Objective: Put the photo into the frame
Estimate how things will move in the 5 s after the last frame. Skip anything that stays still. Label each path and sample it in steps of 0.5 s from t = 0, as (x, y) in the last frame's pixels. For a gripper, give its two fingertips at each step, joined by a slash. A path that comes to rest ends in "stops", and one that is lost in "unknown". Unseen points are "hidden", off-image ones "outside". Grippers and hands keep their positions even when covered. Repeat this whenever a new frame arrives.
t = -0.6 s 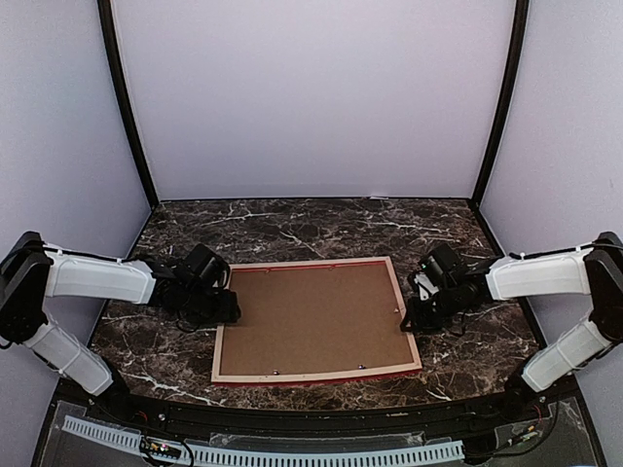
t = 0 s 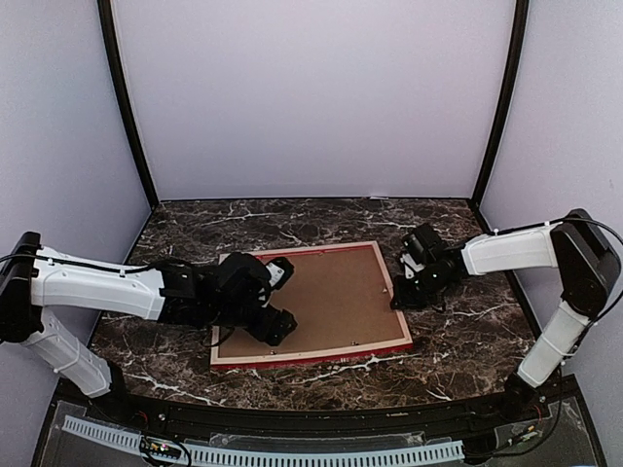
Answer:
red picture frame with photo: (306, 299) (308, 296) (310, 293) (308, 289) (309, 277) (313, 262) (312, 249) (300, 251) (296, 256) (300, 257) (303, 255)
robot's left gripper: (267, 308)/(295, 326) (291, 330)/(309, 366) (283, 325)/(294, 354) (280, 324)/(286, 342) (279, 308)/(282, 317) (297, 270)/(301, 282) (288, 228)/(293, 238) (272, 220)/(276, 229) stops
robot's right gripper: (393, 305)/(398, 305) (397, 293)/(402, 293) (400, 295)/(406, 296) (394, 291)/(406, 292) (398, 248)/(413, 250) (415, 207)/(430, 209) (432, 186)/(448, 189) (430, 168)/(451, 168) (376, 180)/(392, 158) (351, 218)/(361, 190) (352, 227)/(354, 213)

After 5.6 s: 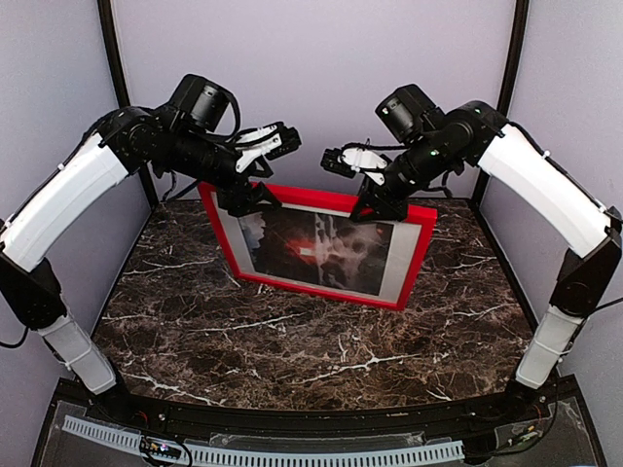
red picture frame with photo: (317, 247) (336, 233) (330, 239) (325, 256) (323, 273) (322, 278) stops
robot's left gripper: (270, 175)/(279, 206) (198, 134)/(231, 162) (213, 210)/(247, 224) (218, 235)/(252, 246) (216, 246)/(249, 256) (207, 243)/(242, 253) (183, 240)/(219, 243) (161, 237)/(196, 234) (160, 242)/(194, 240) stops
robot's right gripper: (353, 218)/(355, 210) (371, 188)/(377, 186) (368, 199)/(374, 203) (375, 259)/(382, 269) (377, 278)/(386, 291) (388, 288)/(405, 300) (415, 246)/(451, 249) (432, 231)/(468, 231) (445, 227)/(482, 228) stops

